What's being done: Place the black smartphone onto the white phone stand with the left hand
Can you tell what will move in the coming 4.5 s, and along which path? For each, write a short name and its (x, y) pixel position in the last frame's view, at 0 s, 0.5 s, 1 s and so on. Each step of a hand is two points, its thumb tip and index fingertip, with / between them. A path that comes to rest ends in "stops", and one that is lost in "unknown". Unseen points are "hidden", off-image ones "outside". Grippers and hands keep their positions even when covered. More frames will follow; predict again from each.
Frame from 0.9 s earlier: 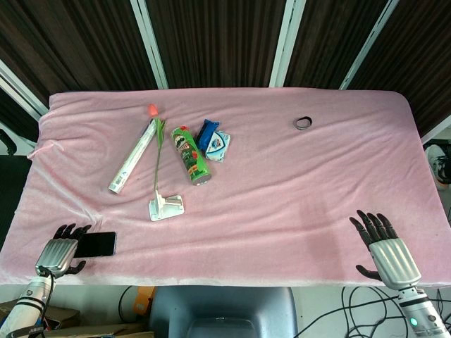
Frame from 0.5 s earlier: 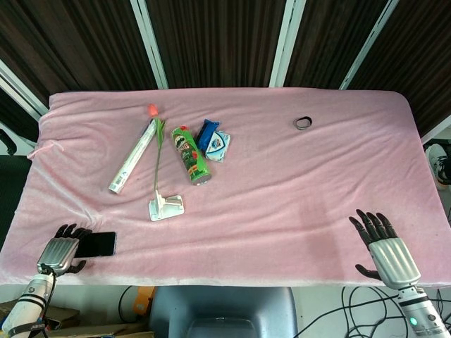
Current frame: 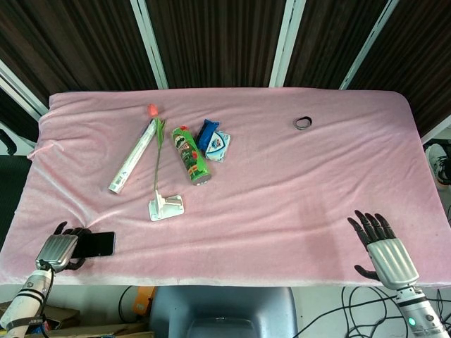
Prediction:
black smartphone: (92, 244) (87, 235) (103, 221) (115, 194) (123, 191) (144, 198) (155, 197) (158, 199) stops
left robot hand: (84, 258)/(90, 232) (80, 249)/(86, 222) (100, 236)/(105, 208) (118, 211)/(116, 186) (129, 207)/(124, 183) (148, 214)/(145, 188) (157, 213)/(157, 190) (158, 215)/(159, 192) (158, 217)/(150, 186) (128, 225)/(116, 188)

